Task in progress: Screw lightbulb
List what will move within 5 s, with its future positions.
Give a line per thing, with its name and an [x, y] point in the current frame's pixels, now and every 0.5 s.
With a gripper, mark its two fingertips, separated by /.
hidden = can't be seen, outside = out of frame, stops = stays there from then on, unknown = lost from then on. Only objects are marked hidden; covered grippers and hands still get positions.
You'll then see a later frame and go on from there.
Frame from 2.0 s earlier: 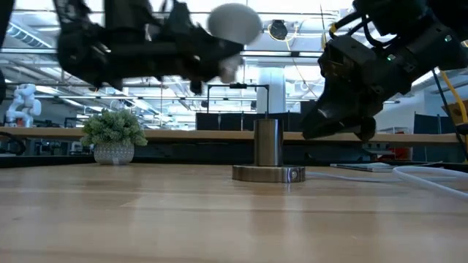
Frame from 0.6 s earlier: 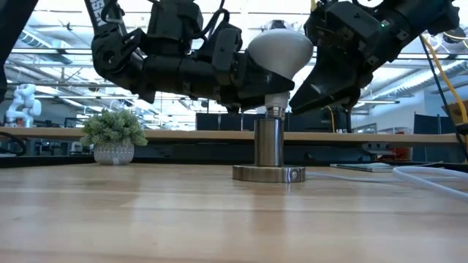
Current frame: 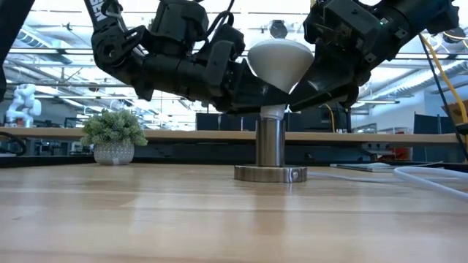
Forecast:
white light bulb: [278, 75] [278, 75] [272, 72] [264, 67] [263, 70] [262, 79] stops
robot's left gripper: [285, 113]/[287, 108] [286, 109]/[288, 104] [280, 90]/[282, 84] [277, 93]/[279, 86] [277, 97]/[278, 91] [274, 110]/[277, 107] [275, 105]/[278, 102] [275, 104]/[279, 100] [275, 104]/[279, 101] [268, 101]/[272, 96] [266, 107]/[268, 103]
robot's right gripper: [290, 102]/[292, 108] [294, 103]/[297, 109] [300, 87]/[302, 95] [287, 81]/[289, 88] [285, 78]/[287, 85] [283, 75]/[286, 83] [283, 75]/[286, 83] [283, 75]/[286, 83] [283, 75]/[286, 83] [288, 83]/[291, 90] [294, 91]/[297, 97]

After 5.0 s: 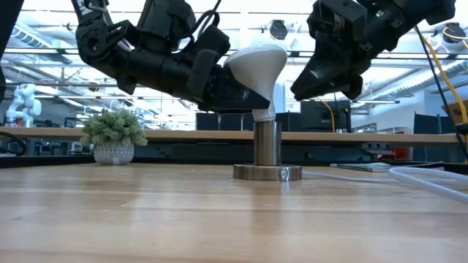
white light bulb: [259, 80] [258, 81] [260, 80] [261, 80] [262, 80] [264, 80] [266, 80] [272, 81] [271, 79] [258, 72] [256, 74]
metal lamp base with socket: [268, 155] [268, 155] [268, 155] [269, 155] [269, 155] [269, 155] [268, 155] [265, 155] [261, 155] [254, 154] [250, 155]
robot's left gripper: [266, 107]/[268, 103] [263, 109]/[265, 103] [263, 109]/[265, 102] [265, 110]/[266, 103] [266, 110]/[268, 103] [268, 107]/[270, 99] [268, 106]/[270, 98] [268, 106]/[270, 98] [268, 106]/[270, 99] [267, 109]/[268, 103] [270, 101]/[272, 90]
robot's right gripper: [294, 91]/[297, 97] [317, 113]/[320, 118] [296, 126]/[298, 133] [298, 112]/[299, 115] [294, 110]/[294, 110] [282, 110]/[282, 110] [283, 114]/[283, 114] [285, 119]/[285, 119] [278, 104]/[278, 104] [272, 95]/[272, 95] [269, 92]/[269, 92]

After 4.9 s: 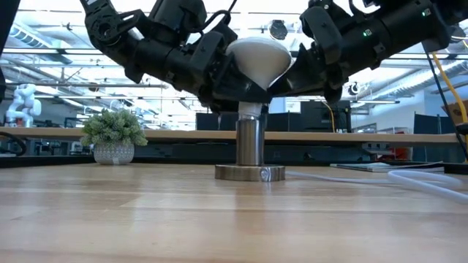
white light bulb: [256, 74] [254, 76] [254, 77] [254, 77] [254, 77] [255, 75] [255, 71] [253, 34] [252, 25] [255, 24] [261, 23]
metal lamp base with socket: [250, 155] [247, 155] [246, 155] [245, 155] [241, 155] stops
robot's left gripper: [267, 109]/[270, 99] [265, 102]/[265, 91] [265, 101]/[266, 90] [265, 100]/[265, 88] [264, 102]/[262, 93] [263, 100]/[261, 90] [264, 97]/[263, 86] [265, 53]/[263, 38] [266, 44]/[264, 29] stops
robot's right gripper: [270, 93]/[270, 93] [270, 92]/[270, 92] [270, 92]/[270, 92] [270, 94]/[270, 94] [270, 94]/[270, 94] [269, 91]/[270, 93] [264, 80]/[270, 96] [256, 63]/[264, 77] [245, 58]/[253, 70] [246, 59]/[250, 64] [246, 59]/[248, 62]

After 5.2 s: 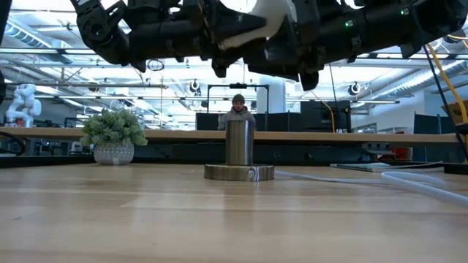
white light bulb: [263, 20] [256, 31] [251, 58] [252, 44] [253, 42] [254, 43] [254, 44] [254, 45] [256, 45] stops
robot's left gripper: [266, 38]/[265, 20] [266, 48]/[265, 28] [259, 84]/[259, 69] [263, 67]/[263, 50] [263, 68]/[263, 51] [263, 66]/[263, 50] [263, 66]/[263, 50] [263, 67]/[264, 51] [264, 67]/[264, 43] [260, 68]/[258, 41] [221, 86]/[210, 64]
robot's right gripper: [246, 60]/[249, 67] [244, 54]/[251, 67] [270, 56]/[275, 67] [281, 82]/[285, 90] [267, 82]/[274, 99] [252, 74]/[260, 92] [247, 72]/[253, 84] [248, 75]/[252, 84] [248, 76]/[252, 84] [253, 72]/[257, 80] [258, 76]/[262, 84]

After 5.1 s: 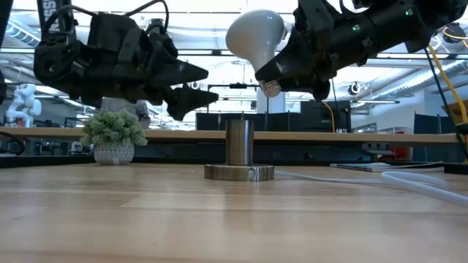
white light bulb: [259, 46] [259, 46] [256, 40] [245, 53] [241, 58] [241, 67] [241, 76] [240, 82] [237, 78] stops
robot's left gripper: [218, 97]/[208, 75] [229, 70]/[224, 46] [227, 74]/[217, 53] [225, 91]/[216, 73] [233, 81]/[226, 64] [232, 91]/[225, 75] [232, 92]/[226, 78] [232, 91]/[224, 75] [238, 87]/[230, 71] [238, 90]/[230, 74] [238, 93]/[230, 77]
robot's right gripper: [258, 77]/[262, 85] [259, 77]/[263, 86] [258, 67]/[262, 77] [239, 83]/[244, 91] [236, 88]/[240, 94] [227, 106]/[233, 110] [229, 112]/[234, 115] [231, 117]/[237, 120] [233, 103]/[240, 109] [244, 105]/[251, 111] [259, 102]/[265, 109]

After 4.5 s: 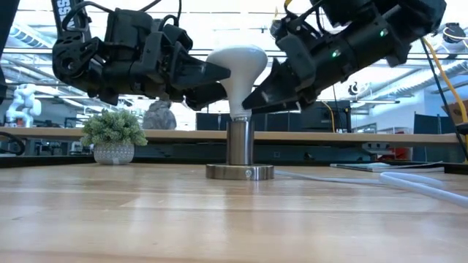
white light bulb: [238, 79] [236, 80] [235, 81] [237, 81] [242, 80] [254, 80] [242, 80] [238, 80] stops
robot's left gripper: [238, 90]/[230, 74] [238, 93]/[230, 77] [246, 104]/[241, 88] [253, 93]/[248, 75] [257, 95]/[253, 77] [258, 101]/[254, 86] [252, 100]/[246, 85] [253, 98]/[247, 81] [251, 103]/[245, 86] [227, 117]/[220, 100] [210, 133]/[207, 124]
robot's right gripper: [244, 105]/[251, 111] [259, 102]/[265, 109] [257, 100]/[263, 107] [257, 100]/[264, 108] [257, 99]/[264, 107] [271, 107]/[278, 114] [256, 81]/[262, 87] [266, 97]/[271, 100] [299, 123]/[300, 123] [299, 120]/[299, 120] [298, 131]/[298, 131]

